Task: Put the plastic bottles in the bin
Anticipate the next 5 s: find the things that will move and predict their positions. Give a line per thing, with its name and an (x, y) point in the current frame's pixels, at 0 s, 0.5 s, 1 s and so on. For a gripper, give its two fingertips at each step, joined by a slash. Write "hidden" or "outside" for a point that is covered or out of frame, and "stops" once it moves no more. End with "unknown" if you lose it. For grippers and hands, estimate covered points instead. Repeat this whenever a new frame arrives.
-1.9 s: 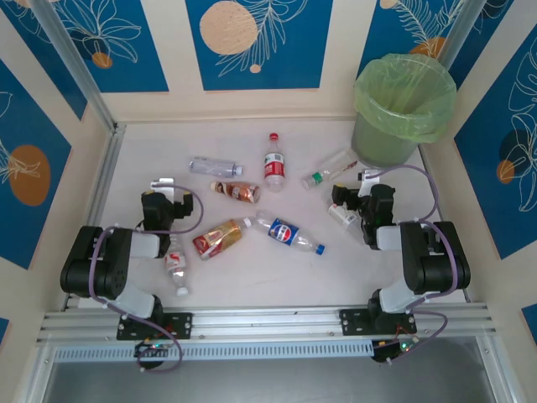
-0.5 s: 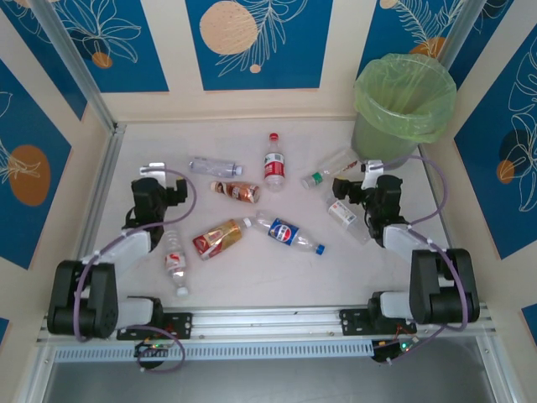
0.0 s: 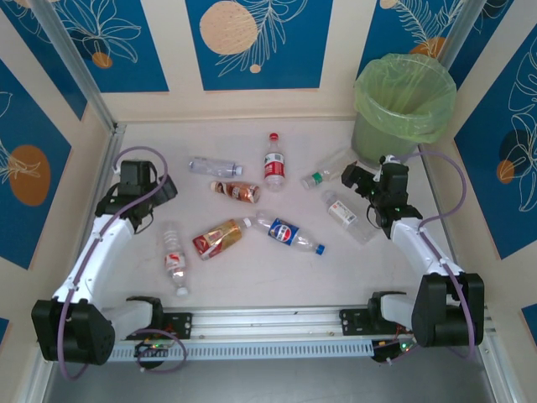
clear water bottle with red and white label: (175, 259) (175, 259) (175, 259) (176, 257) (186, 245) (211, 219) (236, 192) (248, 180) (249, 179) (255, 180) (281, 158)
robot's left gripper: (136, 200)/(166, 186) (154, 241)/(183, 226) (159, 247)/(185, 236) (165, 246)/(181, 240) (166, 224)/(181, 218) (204, 184)/(218, 179) (243, 161)/(255, 156) (245, 157)/(258, 150) (245, 157)/(257, 149) (240, 161)/(262, 150) (213, 165)/(237, 152)
robot's right gripper: (350, 171)/(375, 182) (350, 175)/(374, 189) (348, 176)/(373, 190) (348, 177)/(373, 190) (337, 172)/(362, 181) (304, 179)/(320, 187) (264, 197)/(275, 202) (243, 213)/(252, 212) (243, 213)/(246, 212) (248, 213)/(252, 213) (270, 209)/(276, 209)

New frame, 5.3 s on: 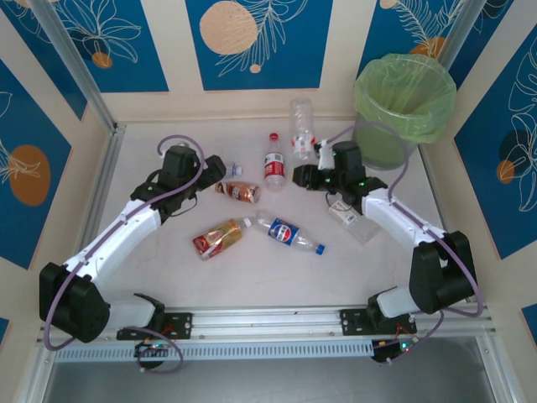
clear water bottle with red and white label: (303, 138) (376, 81) (417, 42) (418, 40) hidden hidden hidden hidden hidden hidden hidden
robot's left gripper: (192, 180)/(217, 166) (187, 191)/(215, 179) (188, 191)/(216, 180) (187, 194)/(215, 183) (186, 195)/(214, 185) (185, 200)/(214, 192) (189, 209)/(219, 208) (194, 226)/(222, 227) (202, 240)/(229, 243) (209, 244)/(235, 257) (215, 246)/(237, 259)
robot's right gripper: (293, 175)/(300, 175) (353, 121)/(361, 122) (391, 80)/(399, 82) (392, 83)/(405, 86) (390, 81)/(412, 86) (382, 80)/(411, 87) (356, 95)/(381, 101) (307, 135)/(329, 133) (305, 139)/(327, 140) (301, 146)/(324, 148) (303, 150)/(327, 152)

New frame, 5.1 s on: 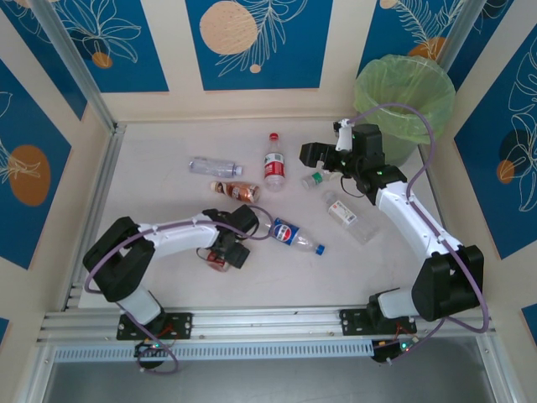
bottle with gold and red label: (229, 244) (231, 244) (232, 242) (246, 228) (265, 214) (282, 204) (285, 202) (287, 201) (285, 197) (312, 160) (339, 123)
robot's left gripper: (215, 246)/(236, 259) (211, 249)/(233, 261) (215, 250)/(232, 259) (224, 240)/(241, 249) (255, 223)/(270, 232) (272, 213)/(285, 224) (273, 213)/(287, 224) (274, 212)/(289, 223) (264, 206)/(285, 223) (205, 206)/(235, 199) (203, 211)/(232, 202)
robot's right gripper: (303, 150)/(327, 152) (301, 151)/(326, 153) (301, 160)/(326, 164) (298, 171)/(321, 178) (287, 168)/(304, 179) (285, 174)/(297, 181) (288, 175)/(294, 178) (290, 173)/(295, 175) (291, 168)/(297, 170) (306, 146)/(314, 146) (337, 97)/(346, 97)

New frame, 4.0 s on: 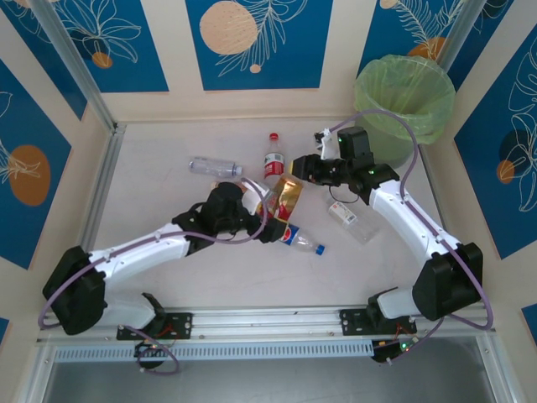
bottle with gold and red label: (285, 197) (312, 160) (339, 123) (364, 92) (381, 85) (399, 78) hidden hidden hidden hidden hidden
robot's left gripper: (265, 206)/(286, 223) (205, 205)/(235, 198) (203, 211)/(232, 202) (206, 208)/(235, 201) (205, 209)/(234, 201) (206, 211)/(235, 204) (212, 211)/(241, 205) (213, 211)/(242, 206) (218, 213)/(246, 207) (220, 213)/(248, 208) (201, 213)/(229, 200)
robot's right gripper: (291, 168)/(297, 170) (306, 147)/(313, 147) (336, 98)/(345, 98) (389, 71)/(395, 75) (418, 67)/(424, 72) (410, 65)/(421, 67) (393, 70)/(404, 68) (401, 72)/(419, 71) (387, 76)/(414, 77) (368, 84)/(404, 86) (314, 148)/(340, 143)

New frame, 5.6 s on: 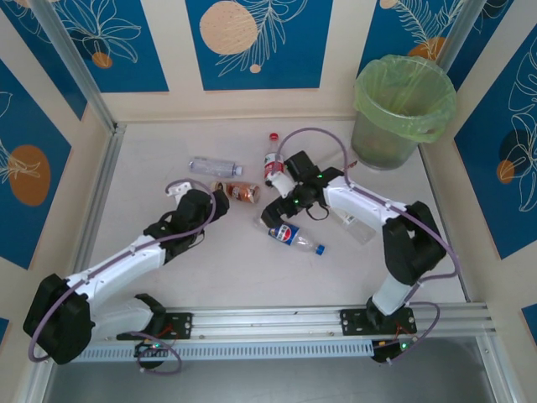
Pepsi bottle with blue cap: (287, 233) (287, 233) (289, 232) (291, 229) (299, 219) (306, 209) (318, 195) (338, 171) (368, 134) (398, 99) (415, 84)
robot's left gripper: (193, 210)/(219, 196) (194, 211)/(220, 199) (195, 211)/(220, 199) (197, 215)/(222, 203) (198, 215)/(224, 204) (202, 213)/(228, 202) (210, 210)/(235, 200) (210, 209)/(234, 198) (210, 210)/(234, 199) (211, 212)/(235, 201) (219, 211)/(243, 201)
robot's right gripper: (267, 219)/(286, 203) (268, 238)/(284, 218) (274, 236)/(287, 221) (277, 234)/(287, 222) (277, 230)/(286, 220) (284, 218)/(293, 211) (302, 188)/(313, 185) (327, 165)/(337, 164) (357, 122)/(369, 123) (398, 85)/(408, 91) (424, 65)/(428, 75)

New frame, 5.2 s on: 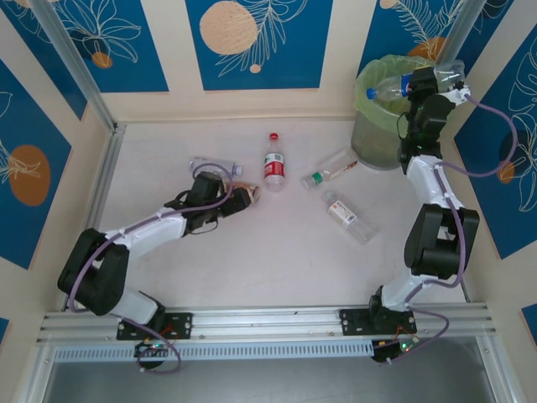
Pepsi bottle with blue cap: (417, 82) (412, 67) (406, 64) (409, 80) (400, 96) (396, 101) (394, 102) stops
robot's left gripper: (221, 209)/(245, 199) (226, 210)/(250, 199) (226, 209)/(250, 199) (226, 209)/(250, 199) (226, 209)/(250, 198) (224, 210)/(248, 199) (224, 207)/(249, 199) (219, 180)/(247, 180) (210, 188)/(234, 174) (206, 197)/(219, 176) (214, 196)/(222, 180)
robot's right gripper: (426, 67)/(429, 77) (419, 48)/(425, 60) (410, 47)/(420, 60) (413, 61)/(425, 81) (410, 63)/(425, 89) (410, 60)/(428, 85) (373, 84)/(395, 99) (337, 121)/(360, 130) (329, 144)/(350, 153) (327, 145)/(349, 154) (323, 149)/(343, 158)

